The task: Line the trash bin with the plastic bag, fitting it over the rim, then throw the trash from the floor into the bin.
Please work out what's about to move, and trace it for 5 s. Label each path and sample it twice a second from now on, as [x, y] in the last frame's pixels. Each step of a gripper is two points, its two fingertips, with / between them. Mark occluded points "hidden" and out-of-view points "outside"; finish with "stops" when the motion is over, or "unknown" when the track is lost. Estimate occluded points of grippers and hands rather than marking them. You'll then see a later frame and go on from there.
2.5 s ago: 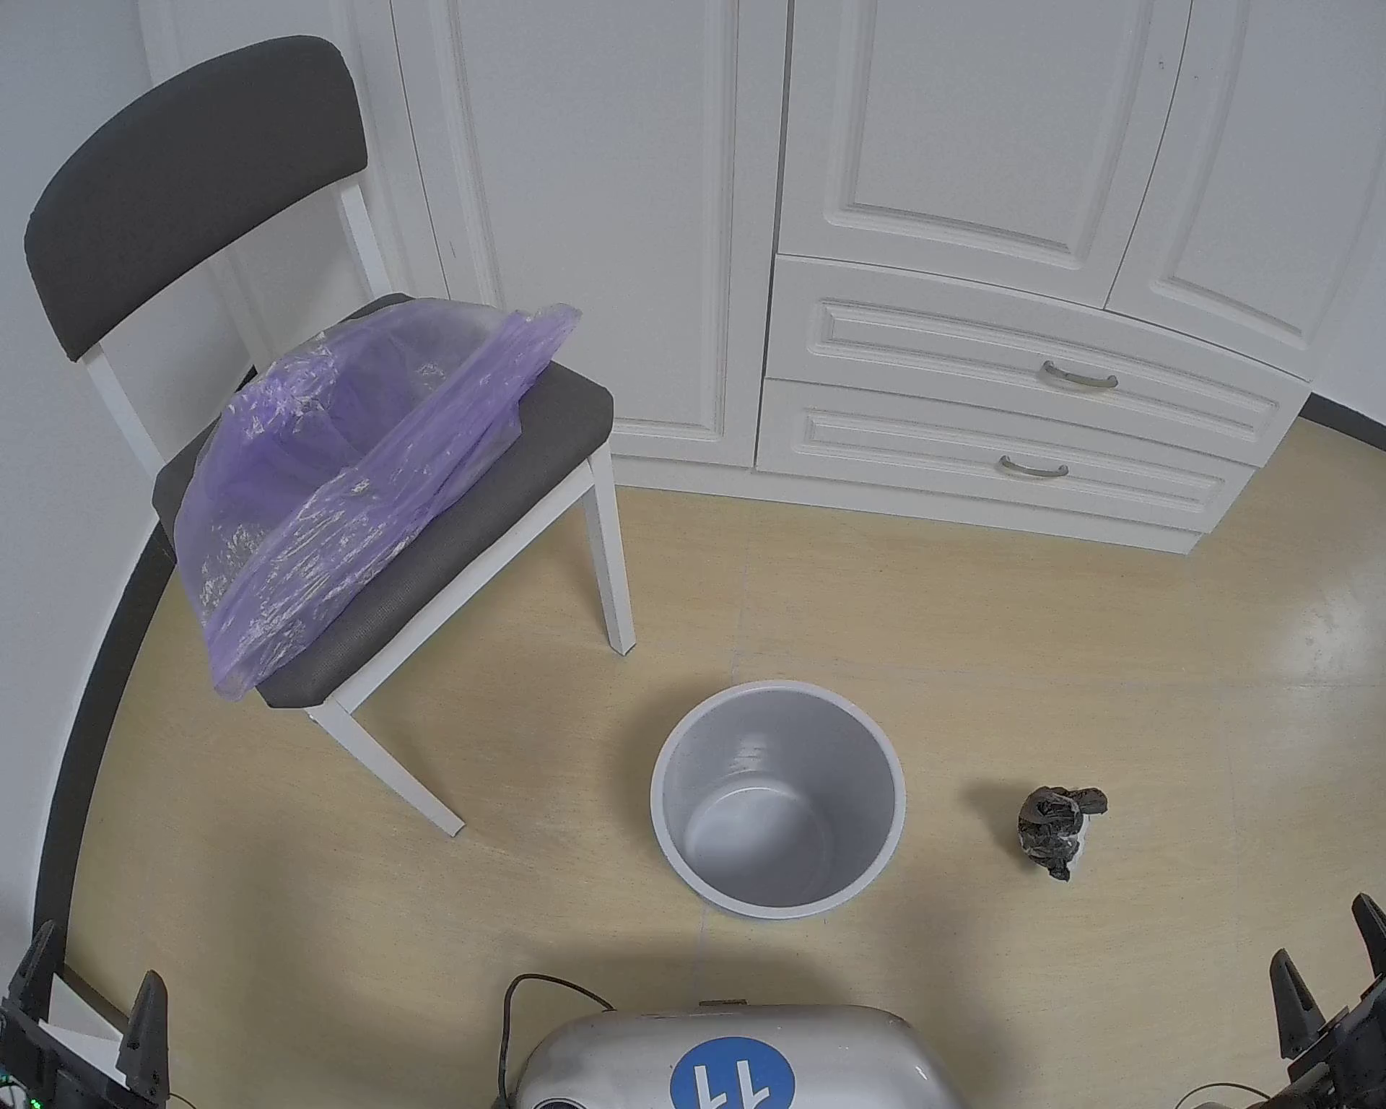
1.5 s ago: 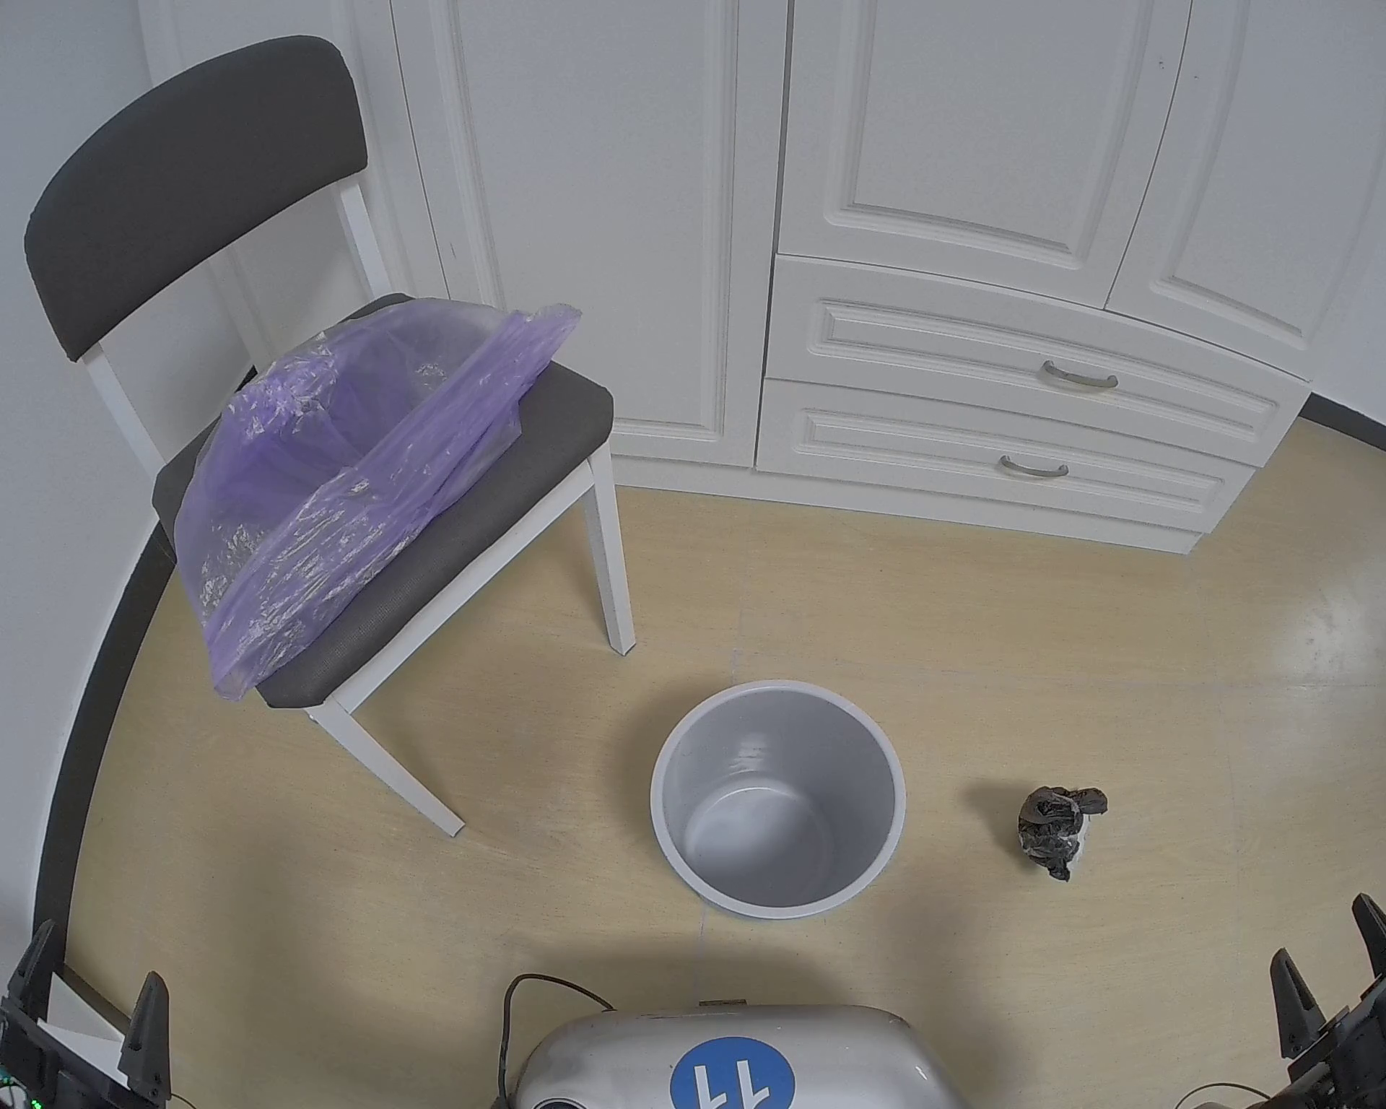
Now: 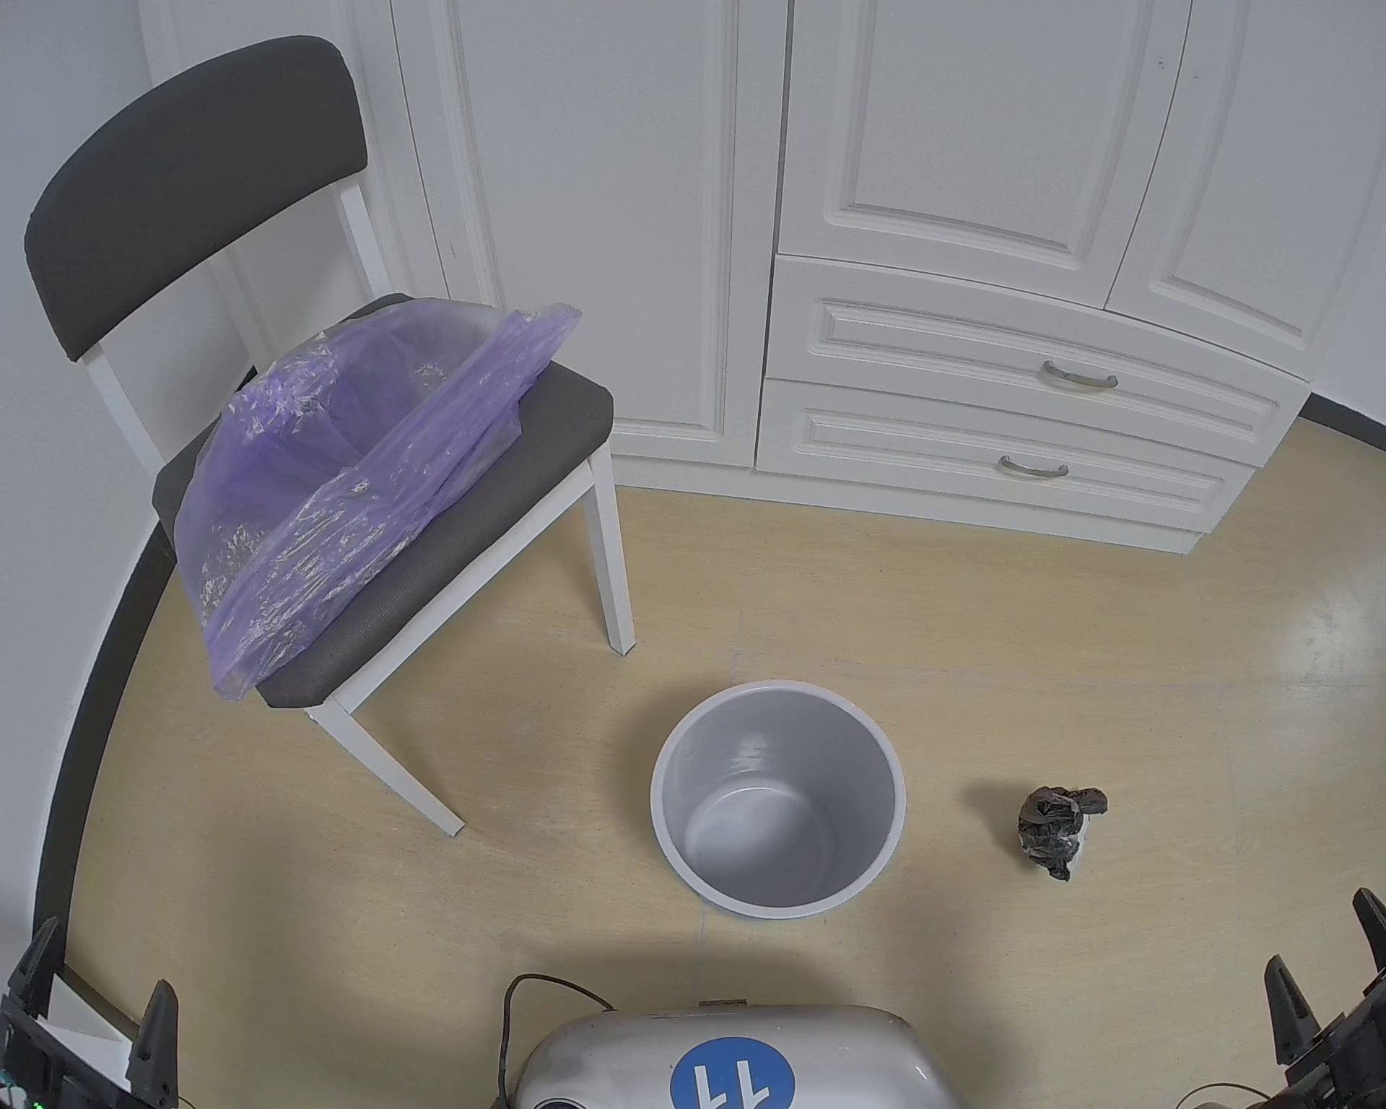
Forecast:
purple plastic bag: [353, 470] [352, 469] [351, 468] [351, 467] [351, 466] [351, 464] [360, 451] [372, 435] [381, 415] [387, 391] [395, 396]
robot's left gripper: [60, 924]/[164, 983] outside/[12, 842] [42, 648]/[146, 696] [175, 636]/[279, 702] [137, 587]/[234, 649] [148, 603]/[242, 680] [161, 564]/[251, 643] [174, 496]/[262, 574] [210, 393]/[302, 462] [221, 398]/[291, 449] [252, 420]/[257, 424]
robot's right gripper: [1275, 961]/[1356, 896] [1376, 847]/outside [1317, 601]/[1375, 591] [1172, 591]/[1256, 598] [1164, 591]/[1246, 600] [1166, 586]/[1249, 596] [1181, 567]/[1259, 581] [1195, 551]/[1271, 568] [1207, 534]/[1281, 554] stops

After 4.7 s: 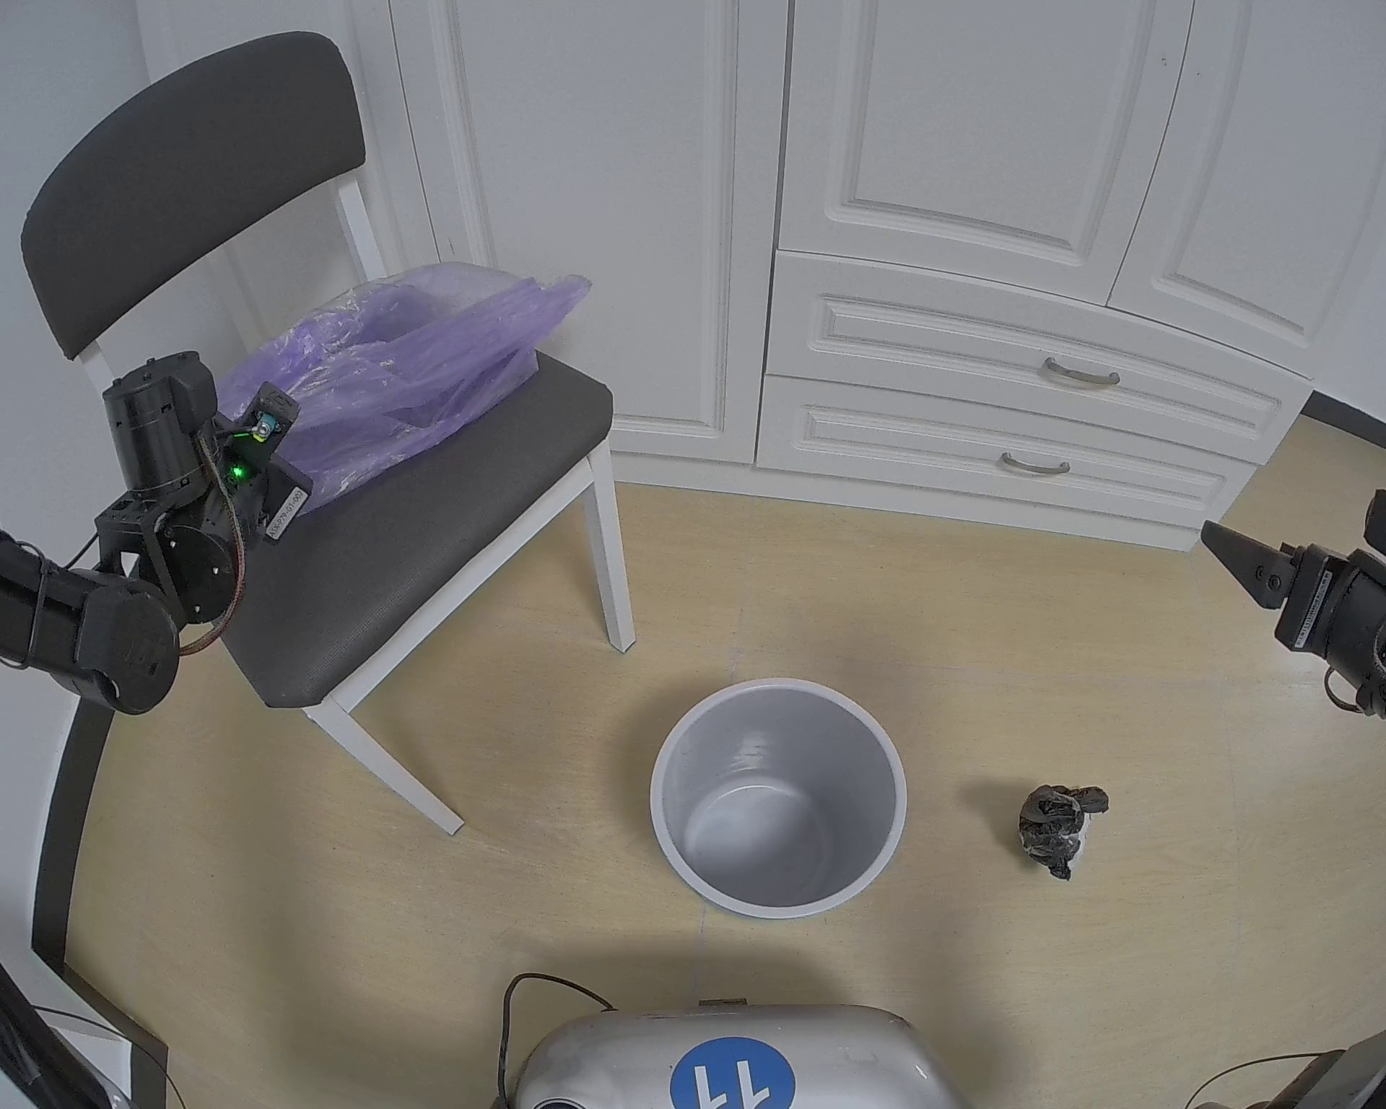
purple plastic bag: [390, 381] [399, 406] [408, 431] [430, 454] [501, 469] [571, 507] [625, 549] [630, 586] [625, 595] [612, 579] [600, 562]
robot's left gripper: [250, 423]/[259, 429] [247, 434]/[253, 437] [262, 523]/[268, 525] [316, 467]/[324, 468] [382, 435]/[391, 438] [434, 438]/[442, 442] [446, 412]/[455, 417] [450, 389]/[459, 394] [443, 350]/[452, 355] [405, 310]/[414, 315] [378, 295]/[386, 299]
robot's right gripper: [1209, 531]/[1283, 552] [1202, 536]/[1274, 553] [1190, 557]/[1266, 561] [1133, 615]/[1220, 596] [1072, 664]/[1167, 633] [1013, 643]/[1102, 631] [936, 632]/[1026, 644] [910, 620]/[997, 645] [881, 648]/[951, 683] [920, 624]/[962, 668] [926, 630]/[969, 673]

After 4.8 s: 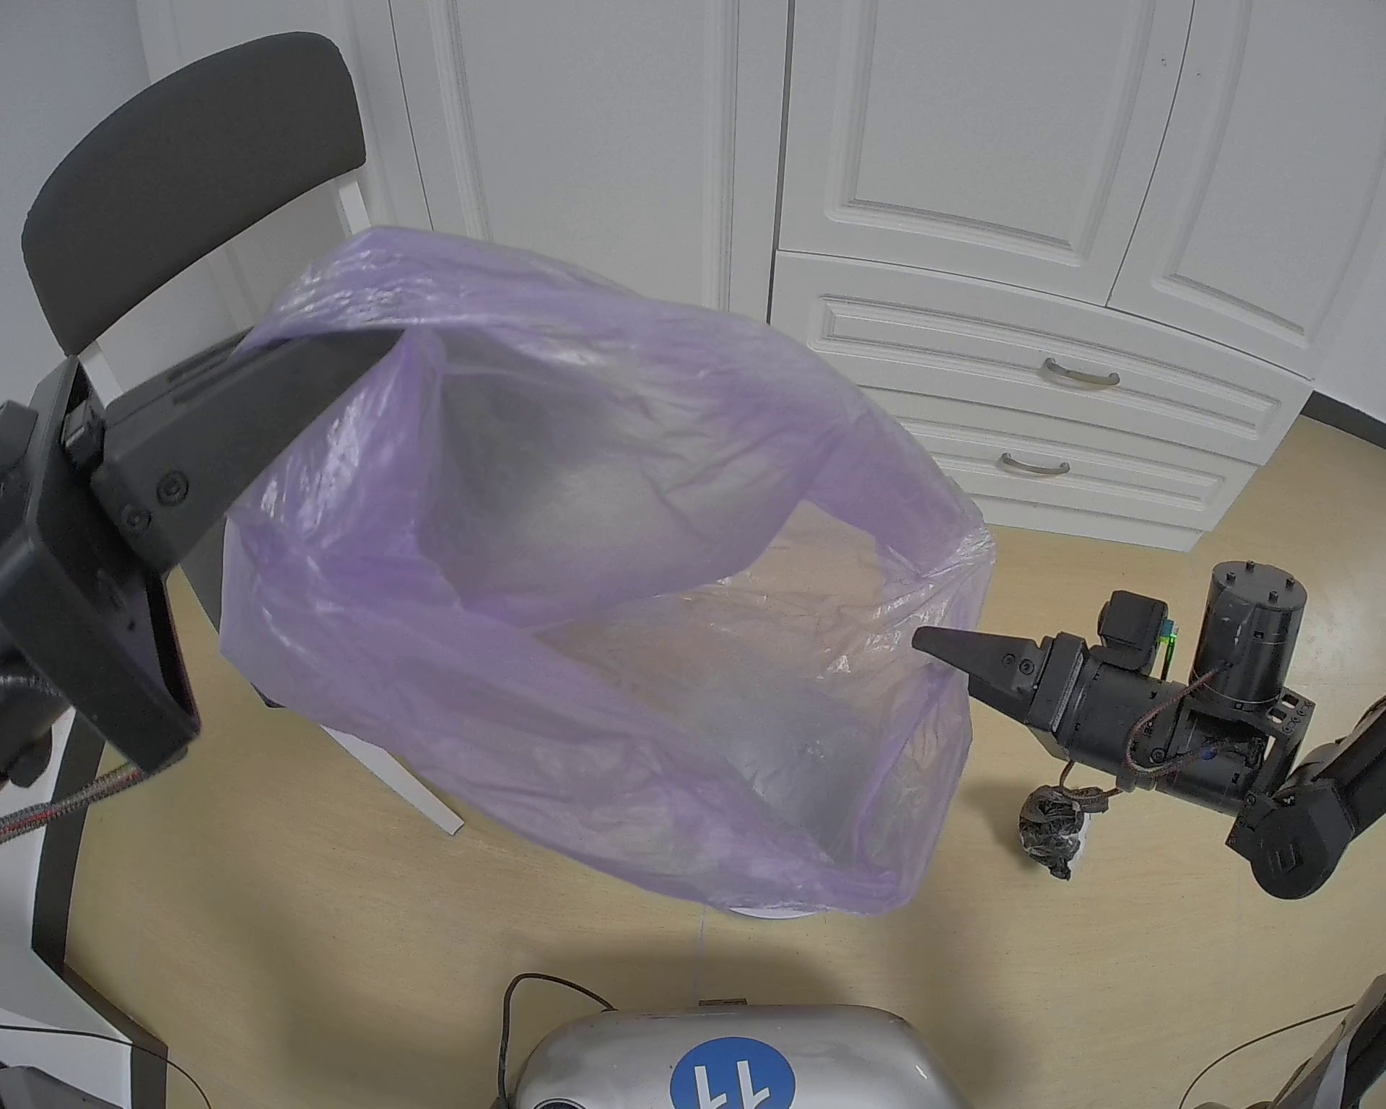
purple plastic bag: [600, 565] [600, 554] [597, 582] [591, 603] [583, 604] [585, 603] [595, 606] [625, 656] [682, 725] [750, 752] [795, 720]
robot's left gripper: [382, 297]/[390, 301] [368, 296]/[376, 300] [370, 330]/[377, 335] [372, 326]/[379, 331] [382, 313]/[389, 317] [385, 313]/[392, 318] [389, 323]/[396, 328] [398, 439]/[405, 446] [371, 569]/[377, 574] [429, 654]/[437, 656] [448, 643]/[456, 643]
robot's right gripper: [921, 641]/[966, 684] [933, 636]/[977, 679] [926, 642]/[970, 682] [924, 650]/[971, 678] [881, 713]/[935, 725] [859, 688]/[914, 698] [872, 686]/[883, 691] [897, 662]/[900, 663] [982, 684]/[986, 683] [1057, 669]/[1063, 670] [1100, 657]/[1106, 656]

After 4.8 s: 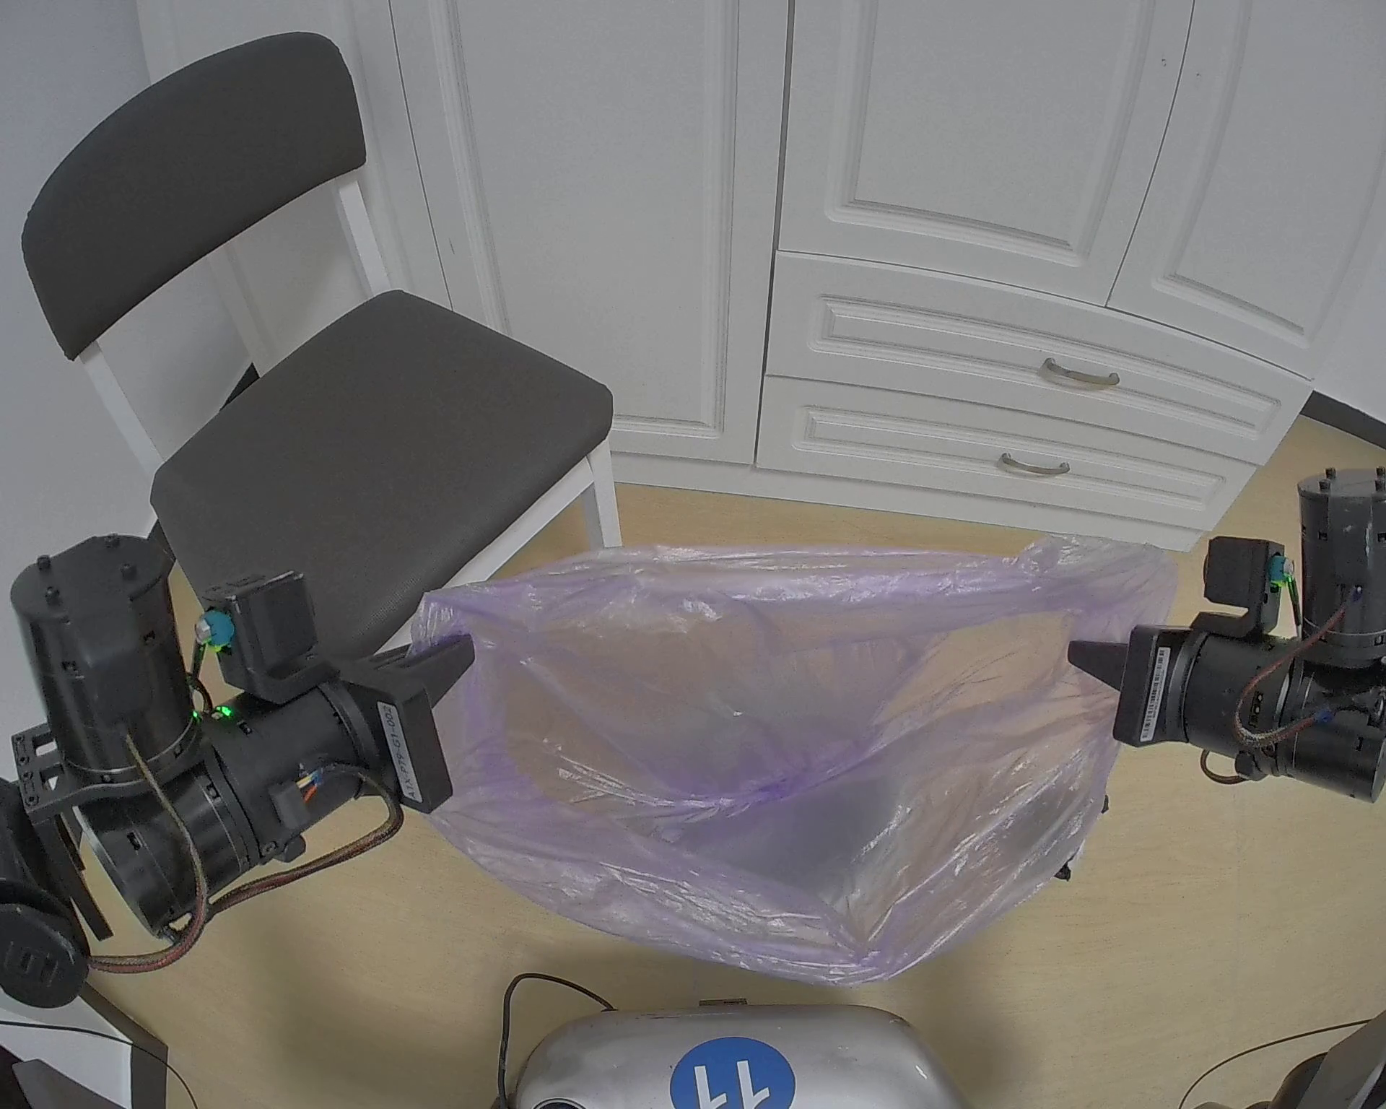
purple plastic bag: [790, 741] [801, 695] [780, 706] [804, 719] [832, 732] [879, 741] [864, 778] [820, 816] [808, 820] [809, 806] [828, 804]
robot's left gripper: [460, 643]/[468, 644] [434, 639]/[441, 640] [393, 626]/[400, 626] [372, 632]/[378, 632] [460, 572]/[466, 573] [638, 551]/[646, 553] [672, 592]/[680, 593] [666, 647]/[673, 647] [653, 675]/[660, 675] [706, 643]/[713, 643] [763, 659]/[769, 659]
robot's right gripper: [1076, 652]/[1081, 652] [1132, 653]/[1137, 652] [1167, 660]/[1172, 658] [1189, 667]/[1193, 665] [1160, 651]/[1163, 647] [1069, 680]/[1073, 676] [992, 757]/[995, 752] [896, 775]/[900, 771] [864, 802]/[868, 799] [906, 743]/[910, 741] [936, 734]/[940, 733]

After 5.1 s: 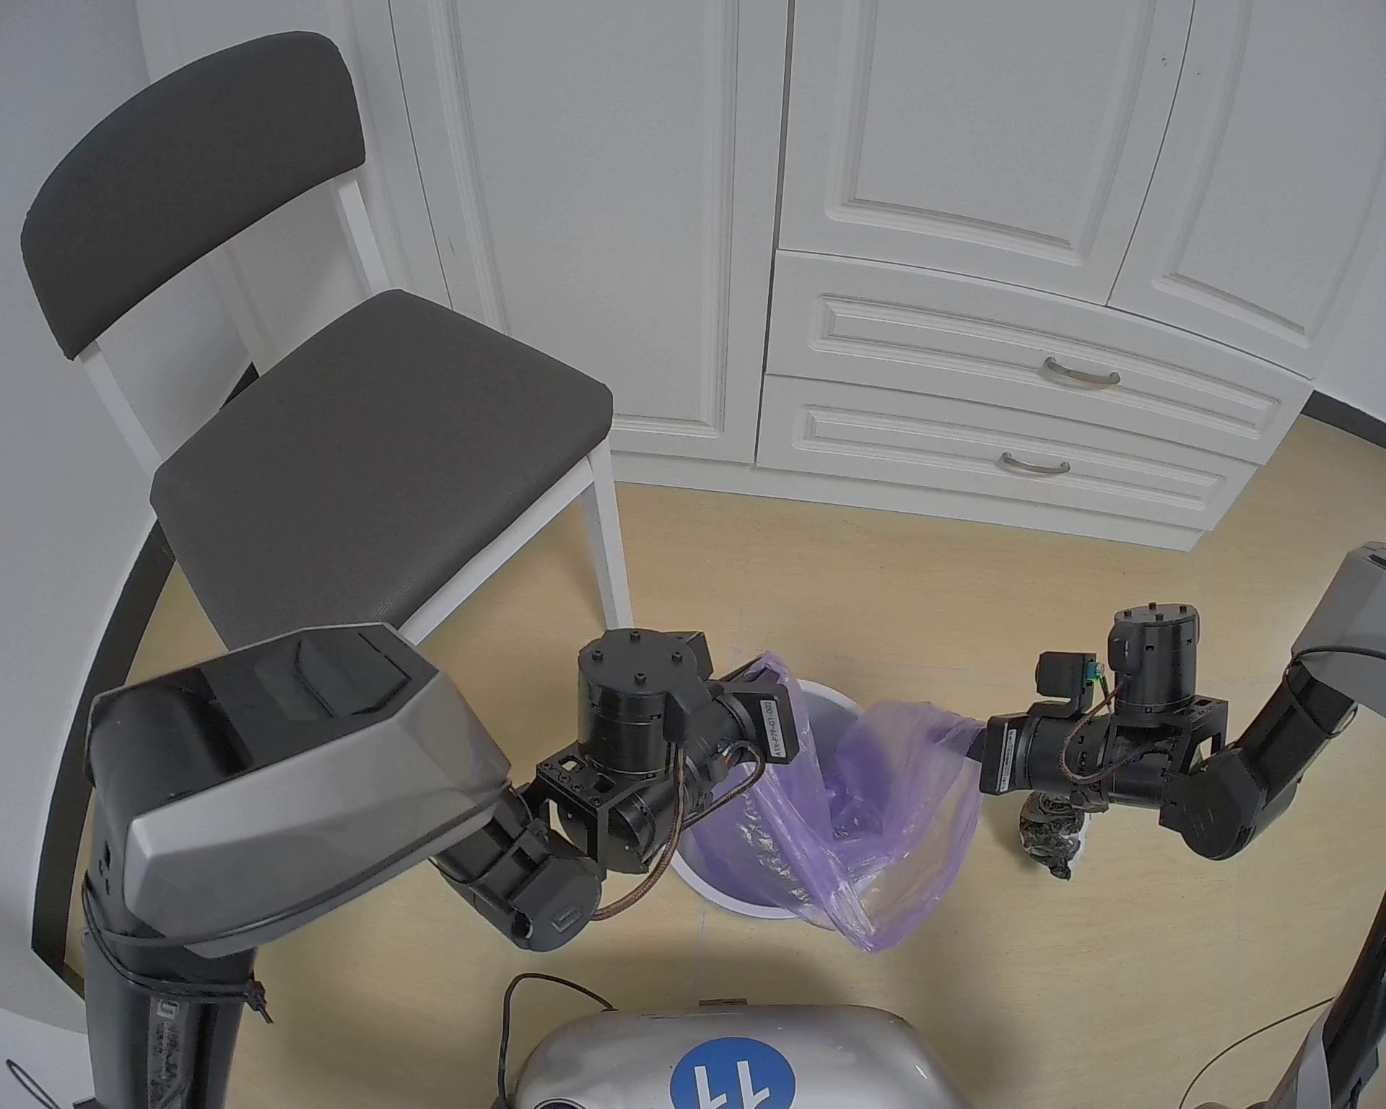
purple plastic bag: [832, 806] [832, 817] [816, 836] [805, 839] [812, 824] [819, 808] [830, 799] [820, 810] [760, 806] [762, 819] [783, 822]
robot's left gripper: [766, 664]/[772, 664] [747, 698]/[753, 698] [677, 747]/[682, 748] [628, 780]/[633, 781] [584, 811]/[590, 813] [601, 754]/[607, 756] [613, 714]/[619, 715] [632, 725]/[638, 726] [587, 738]/[593, 739] [621, 740]/[627, 741] [609, 773]/[614, 774]
robot's right gripper: [936, 736]/[939, 735] [922, 731]/[926, 730] [858, 728]/[862, 728] [901, 740]/[905, 739] [989, 761]/[993, 759] [1054, 754]/[1058, 752] [1084, 745]/[1087, 742] [993, 746]/[996, 746] [793, 719]/[797, 719] [799, 756]/[803, 756] [887, 718]/[891, 717]

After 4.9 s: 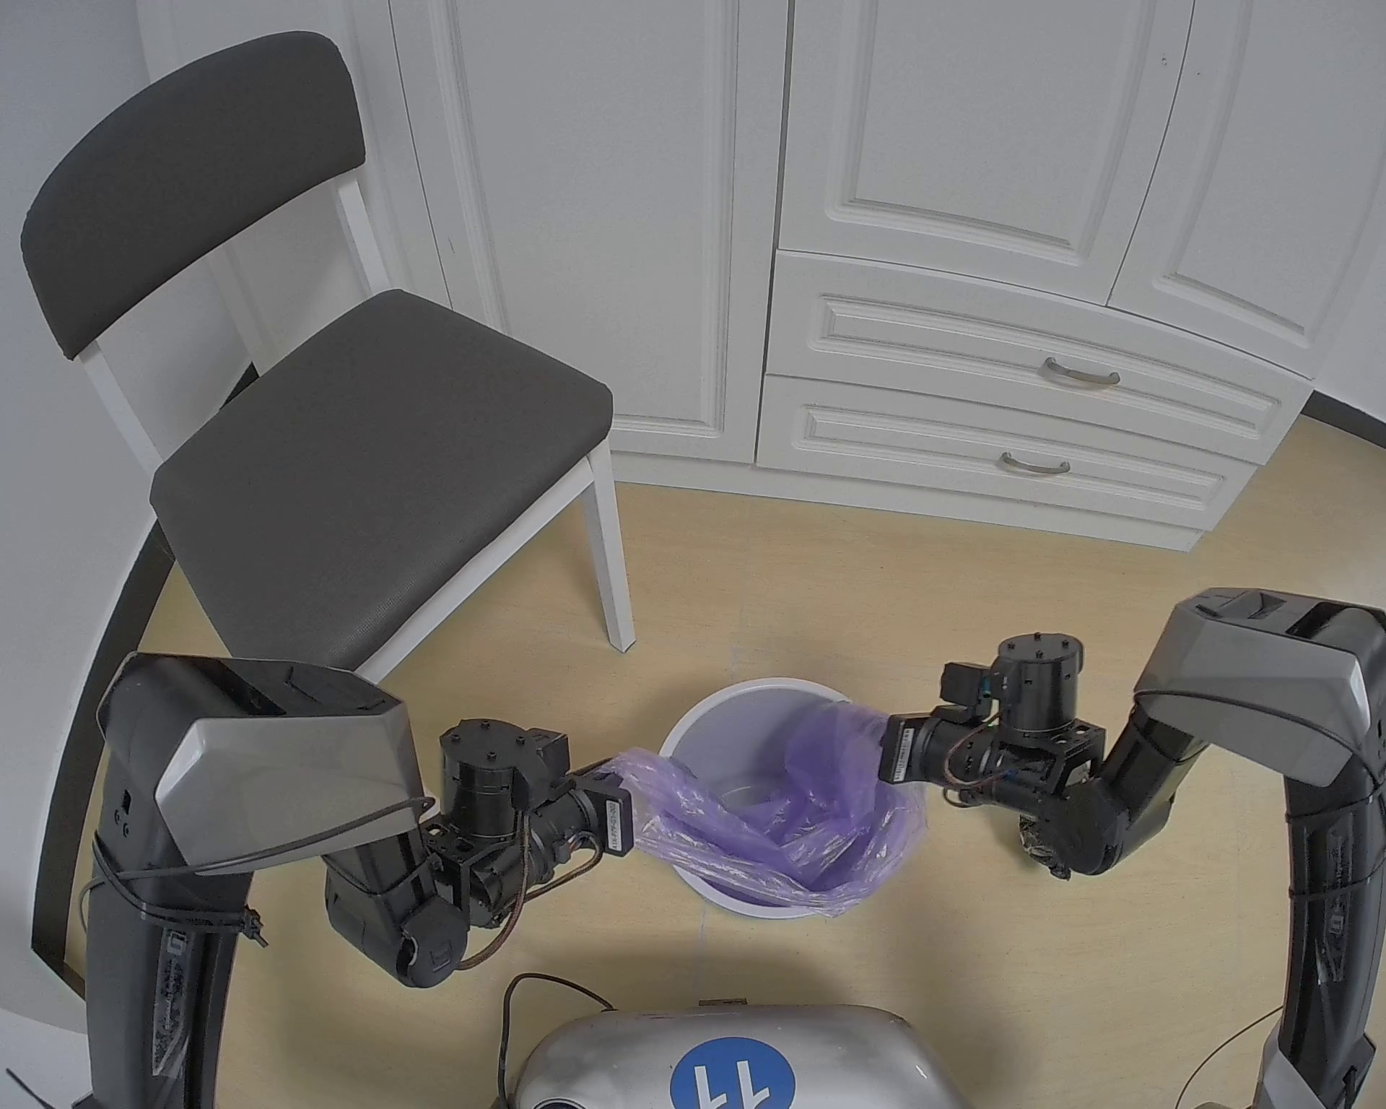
purple plastic bag: [780, 819] [796, 835] [812, 851] [812, 864] [812, 850] [828, 845] [842, 832] [839, 831] [830, 841] [823, 847] [810, 851]
robot's left gripper: [616, 763]/[621, 765] [583, 810]/[588, 812] [588, 852]/[593, 854] [584, 893]/[589, 896] [587, 836]/[592, 838] [590, 817]/[595, 819] [585, 822]/[590, 825] [572, 821]/[577, 823] [585, 809]/[590, 811] [570, 795]/[575, 798] [516, 788]/[614, 825]
robot's right gripper: [857, 724]/[861, 723] [996, 777]/[1000, 775] [1014, 841]/[1018, 838] [1013, 869]/[1016, 866] [1008, 842]/[1011, 839] [987, 847]/[1038, 799] [1087, 799]/[1106, 762] [1124, 758]/[1140, 734] [1019, 712]/[1043, 668] [931, 668]/[1004, 612] [835, 816]/[921, 732]

